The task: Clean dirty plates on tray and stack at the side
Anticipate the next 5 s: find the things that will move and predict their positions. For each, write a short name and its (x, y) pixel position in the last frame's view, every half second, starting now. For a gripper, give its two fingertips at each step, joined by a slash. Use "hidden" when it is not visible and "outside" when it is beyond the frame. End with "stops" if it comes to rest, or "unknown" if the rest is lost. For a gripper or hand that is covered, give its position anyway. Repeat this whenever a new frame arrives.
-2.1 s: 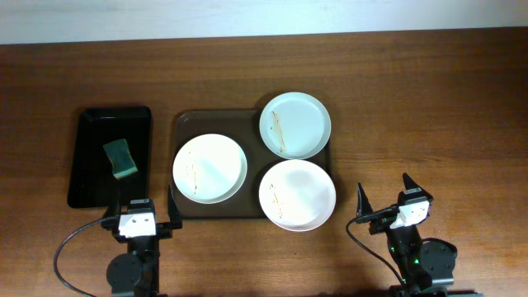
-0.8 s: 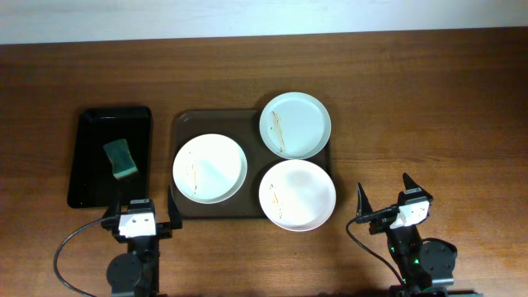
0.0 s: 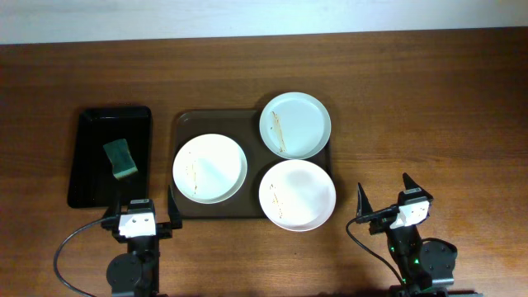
robot's left gripper: (121, 191)/(168, 187) (121, 191)/(168, 187) (125, 187)/(171, 185) (116, 152)/(167, 155) (112, 97)/(163, 101) (142, 122)/(185, 127) (104, 149)/(141, 130) (104, 150)/(135, 133) (120, 161)/(141, 149) (120, 161)/(135, 153) (116, 154)/(131, 147)
robot's right gripper: (360, 184)/(402, 175) (360, 184)/(402, 175) (360, 183)/(402, 175) (363, 168)/(406, 156) (341, 97)/(379, 85) (275, 120)/(302, 107) (244, 130)/(277, 121) (237, 139)/(271, 130) stops

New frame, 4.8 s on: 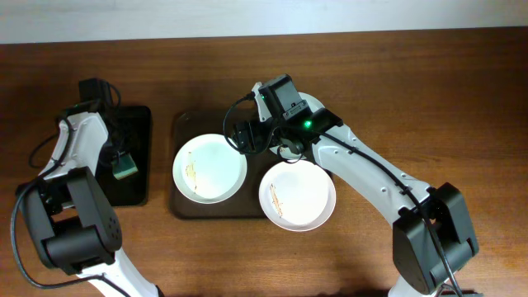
green and yellow sponge: (120, 158) (120, 158) (124, 160) (134, 135) (154, 130) (168, 140) (182, 157) (198, 177) (202, 162) (205, 156) (206, 153)
robot's left gripper: (116, 156)/(132, 149) (119, 160)/(133, 153) (124, 159)/(124, 159) (131, 126)/(131, 126) (154, 127)/(154, 127) (169, 139)/(169, 139) (191, 158)/(191, 158) (196, 176)/(196, 176) (190, 136)/(190, 136) (199, 155)/(199, 155) (206, 151)/(206, 151)
robot's right gripper: (233, 137)/(267, 128) (236, 138)/(270, 129) (238, 137)/(272, 128) (246, 145)/(272, 141) (238, 158)/(252, 155) (238, 169)/(246, 167) (244, 165)/(244, 165) (247, 157)/(247, 157) (246, 160)/(247, 160) stops

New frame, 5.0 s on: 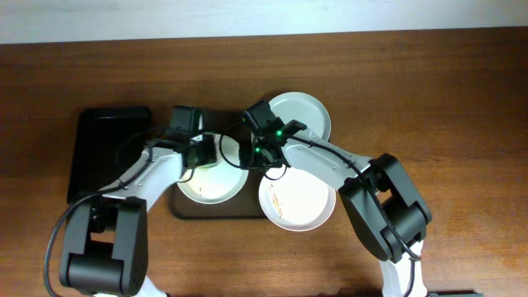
green and yellow sponge: (206, 153) (188, 178) (196, 163) (196, 177) (203, 170) (211, 163) (210, 163) (198, 135) (178, 124) stops
cream white plate: (212, 168) (210, 177) (210, 164) (211, 173) (211, 172) (210, 170) (210, 169) (230, 153) (258, 133) (248, 110) (243, 109)
robot's left gripper: (206, 151)/(206, 151) (188, 180)/(188, 180) (195, 162)/(195, 162) (196, 178)/(196, 178) (190, 158)/(190, 158) (209, 169)/(209, 169) (210, 161)/(210, 161) (197, 137)/(197, 137) (175, 122)/(175, 122) stops
robot's right gripper: (247, 162)/(247, 162) (244, 163)/(244, 163) (245, 162)/(245, 162) (244, 162)/(245, 162) (244, 161)/(244, 161) (244, 161)/(244, 161) (244, 164)/(244, 164) (263, 147)/(263, 147) (288, 118)/(289, 118) (280, 108)/(280, 108) (270, 112)/(270, 112)

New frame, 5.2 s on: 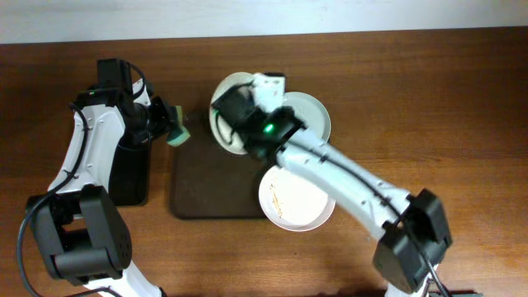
green and yellow sponge: (177, 127) (189, 142) (200, 162) (200, 156) (191, 134) (182, 123) (182, 122) (182, 122) (198, 132) (205, 131) (206, 124)
cream white plate: (243, 114) (219, 147) (211, 151) (210, 148) (210, 150) (223, 149) (249, 120) (250, 113) (328, 114) (377, 128) (407, 151)
robot's left gripper: (174, 125)/(174, 125) (192, 136)/(192, 136) (206, 166)/(206, 166) (188, 153)/(188, 153) (183, 119)/(183, 119) (175, 116)/(175, 116) (175, 121)/(175, 121) (177, 121)/(177, 121) (185, 126)/(185, 126) (205, 127)/(205, 127) (203, 121)/(203, 121)
robot's right gripper: (274, 114)/(274, 114) (250, 144)/(250, 144) (246, 147)/(246, 147) (242, 150)/(242, 150) (243, 153)/(243, 153) (266, 144)/(266, 144) (277, 119)/(277, 119) (275, 116)/(276, 116) (317, 118)/(317, 119) (460, 159)/(461, 159) (441, 177)/(456, 195)

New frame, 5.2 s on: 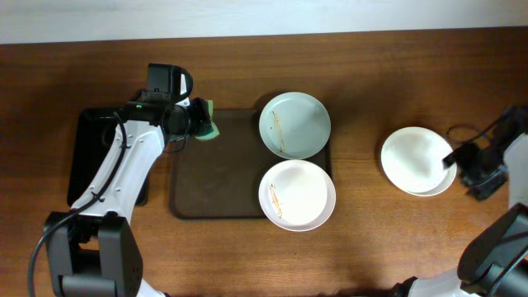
green and yellow sponge: (206, 121) (206, 122) (205, 124) (204, 125) (204, 125) (204, 125) (204, 125) (200, 126) (191, 131) stops
pinkish white plate: (297, 195) (297, 195) (297, 195) (293, 193) (290, 192) (290, 192) (285, 185) (269, 171) (229, 159) (221, 170) (221, 169)
robot's left gripper: (203, 120)/(203, 120) (203, 121)/(203, 121) (202, 124)/(202, 124) (200, 124)/(200, 124) (200, 124)/(200, 124) (200, 124)/(200, 124) (200, 123)/(200, 123) (200, 125)/(200, 125) (188, 133)/(188, 133) stops
robot's right gripper: (444, 172)/(464, 194) (342, 151)/(357, 155) (330, 203)/(344, 205) (329, 211)/(338, 213) (323, 201)/(336, 204) (321, 200)/(329, 201) (326, 201)/(326, 201) (304, 166)/(304, 166) (263, 162)/(263, 162) (237, 160)/(258, 156) (242, 168)/(257, 161)

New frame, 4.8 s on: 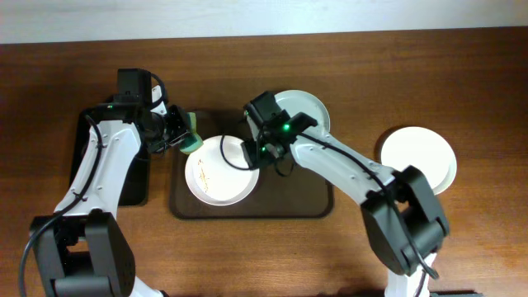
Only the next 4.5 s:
green and yellow sponge: (191, 134) (192, 134) (192, 134) (192, 134) (192, 150) (195, 160) (196, 155) (197, 151) (200, 149) (210, 153)
robot's left gripper: (187, 133)/(187, 133) (187, 132)/(187, 132) (188, 133)/(188, 133) (188, 133)/(188, 133) (190, 148)/(190, 148) (196, 158)/(196, 158) (199, 168)/(199, 168) (205, 144)/(205, 144) (199, 146)/(199, 146) (217, 156)/(217, 156)
robot's right gripper: (246, 159)/(263, 152) (242, 166)/(253, 161) (250, 159)/(250, 159) (247, 162)/(256, 162) (251, 162)/(251, 162) stops

